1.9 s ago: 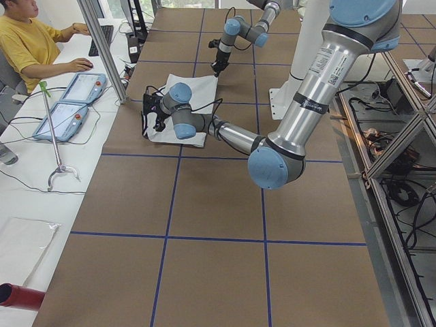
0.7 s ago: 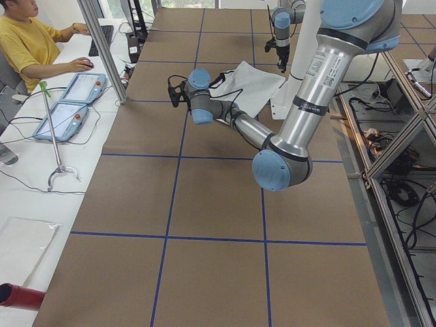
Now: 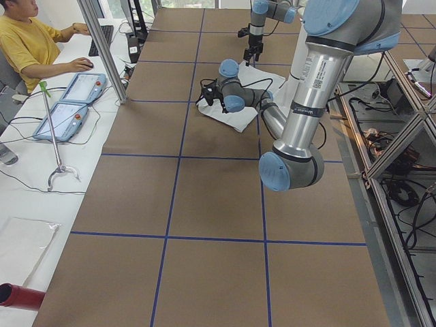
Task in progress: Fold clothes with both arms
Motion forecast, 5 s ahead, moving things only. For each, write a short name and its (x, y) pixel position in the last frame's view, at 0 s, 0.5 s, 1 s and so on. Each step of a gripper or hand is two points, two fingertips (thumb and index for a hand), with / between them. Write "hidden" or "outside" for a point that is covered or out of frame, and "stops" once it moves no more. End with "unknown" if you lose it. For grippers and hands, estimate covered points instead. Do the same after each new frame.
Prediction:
white shirt with black trim: (240, 96) (240, 96) (240, 96) (240, 96) (240, 96) (236, 97) (225, 98) (208, 103) (202, 104) stops
robot's left gripper: (223, 112)/(216, 99) (233, 123)/(225, 111) (238, 130)/(230, 120) (242, 132)/(235, 124) (241, 131)/(237, 126) (234, 128)/(233, 127) (202, 122)/(201, 121) (162, 113)/(162, 112) (158, 110)/(154, 100) (168, 112)/(164, 100) (170, 112)/(166, 100)
robot's right gripper: (247, 67)/(256, 62) (224, 62)/(234, 60) (222, 63)/(232, 60) (222, 63)/(232, 61) (221, 62)/(232, 61) (221, 62)/(232, 61) (221, 62)/(231, 61) (221, 63)/(231, 61) (221, 64)/(231, 62) (223, 74)/(232, 72) (228, 83)/(237, 80)

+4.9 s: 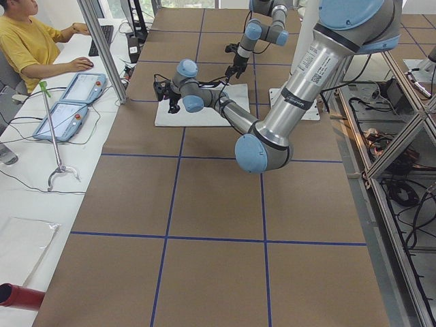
robot's right gripper: (227, 82)/(237, 79) (231, 87)/(240, 83) (233, 90)/(240, 86) (235, 91)/(241, 88) (235, 91)/(242, 88) (237, 91)/(240, 90) stops

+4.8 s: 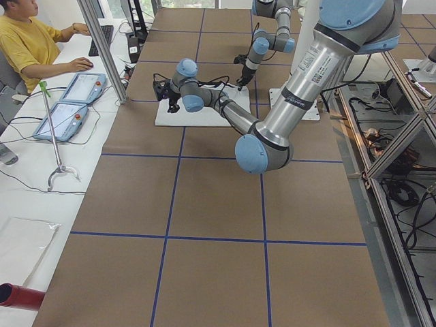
white shirt with black trim: (203, 104) (205, 104) (206, 103) (207, 103) (208, 102) (209, 102) (212, 101) (215, 101) (218, 99) (210, 101) (205, 101)
robot's left gripper: (169, 112)/(165, 100) (171, 111)/(167, 99) (200, 108)/(194, 96) (236, 117)/(228, 107) (256, 123)/(248, 115) (257, 122)/(252, 116) (255, 114)/(255, 114) (261, 101)/(260, 101) (260, 86)/(260, 86) (230, 89)/(230, 89) (207, 96)/(206, 96)
robot's right gripper: (239, 91)/(240, 90) (239, 89)/(240, 88) (240, 85)/(241, 85) (241, 82)/(242, 82) (242, 82)/(242, 82) (243, 83)/(244, 83) (244, 83)/(244, 83) (253, 82)/(254, 82) (255, 76)/(256, 76) (231, 72)/(232, 72) (212, 72)/(214, 72)

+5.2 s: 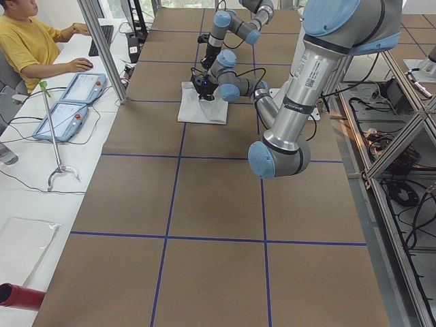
hand on the left: (84, 61)/(93, 63) (85, 61)/(93, 64) (85, 61)/(93, 64) (85, 61)/(93, 64) (85, 62)/(93, 64) (85, 62)/(93, 65) (84, 61)/(93, 64) (84, 61)/(93, 64) (84, 61)/(93, 63) (75, 65)/(80, 70) (59, 74)/(59, 82)
robot's left gripper: (200, 99)/(200, 98) (178, 107)/(177, 104) (169, 116)/(166, 104) (171, 121)/(171, 109) (164, 142)/(171, 130) (158, 164)/(170, 149) (168, 188)/(180, 170) (165, 205)/(178, 186) (166, 213)/(179, 194) (171, 211)/(183, 191) (171, 209)/(183, 189)
robot's right gripper: (206, 75)/(207, 75) (186, 81)/(189, 80) (170, 71)/(180, 66) (174, 61)/(182, 56) (184, 40)/(187, 33) (193, 17)/(194, 11) (202, 12)/(203, 6) (212, 11)/(211, 5) (212, 12)/(211, 6) stops

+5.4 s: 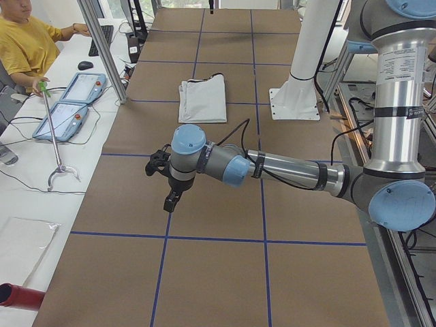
reacher tool with green handle: (55, 138) (53, 126) (50, 114) (51, 106) (47, 108) (37, 113) (35, 113) (35, 113) (35, 108) (32, 94) (25, 75)
hand on the left: (46, 80)/(42, 91) (40, 77)/(39, 86) (34, 74)/(36, 82) (32, 72)/(36, 78) (36, 74)/(39, 79) (38, 77)/(42, 83) (39, 78)/(43, 84) (40, 78)/(43, 84) (40, 76)/(43, 81) (40, 74)/(44, 79) (40, 72)/(44, 76)
hand on the right: (84, 34)/(91, 33) (84, 35)/(89, 35) (83, 36)/(88, 36) (82, 33)/(86, 30) (82, 29)/(86, 22) (83, 30)/(89, 26) (80, 29)/(86, 26) (76, 29)/(81, 24) (52, 50)/(54, 53) (45, 59)/(46, 65) (53, 57)/(53, 64)
robot's left gripper: (171, 210)/(183, 190) (170, 210)/(182, 190) (172, 204)/(184, 184) (174, 201)/(186, 181) stops

